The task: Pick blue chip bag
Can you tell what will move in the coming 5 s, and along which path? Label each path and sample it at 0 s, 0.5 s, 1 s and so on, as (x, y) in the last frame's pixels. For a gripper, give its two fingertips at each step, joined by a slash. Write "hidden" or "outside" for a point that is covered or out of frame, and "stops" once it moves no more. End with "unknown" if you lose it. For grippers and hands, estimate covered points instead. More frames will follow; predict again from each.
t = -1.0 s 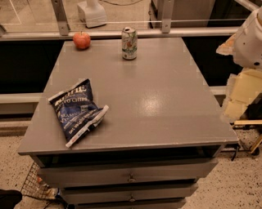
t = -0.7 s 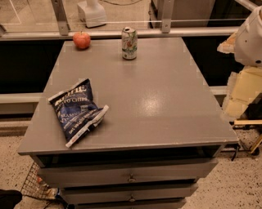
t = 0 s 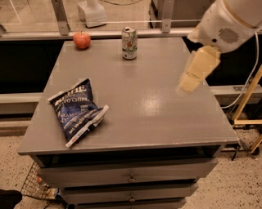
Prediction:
blue chip bag: (77, 112) (77, 112) (77, 112) (77, 112) (77, 112) (77, 112) (77, 112) (74, 115) (72, 113) (71, 113) (70, 111)
robot gripper with yellow fingers: (181, 93)/(183, 79) (133, 86)/(141, 72) (88, 81)/(102, 68) (84, 84)/(98, 71) (73, 97)/(89, 81) (64, 111)/(81, 93) (55, 125)/(75, 104) (53, 131)/(73, 110) (57, 128)/(67, 116) (58, 124)/(63, 118) (59, 122)/(62, 119)

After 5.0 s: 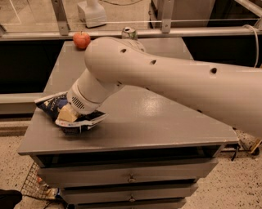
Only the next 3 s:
blue chip bag: (70, 111) (70, 111) (70, 111) (70, 111) (71, 102) (73, 96) (77, 89)
robot gripper with yellow fingers: (59, 122)/(62, 119) (59, 122)/(62, 119) (59, 122)/(62, 119) (59, 122)/(62, 119) (59, 113)/(62, 110) (61, 108)/(64, 105) (65, 101)/(68, 98)

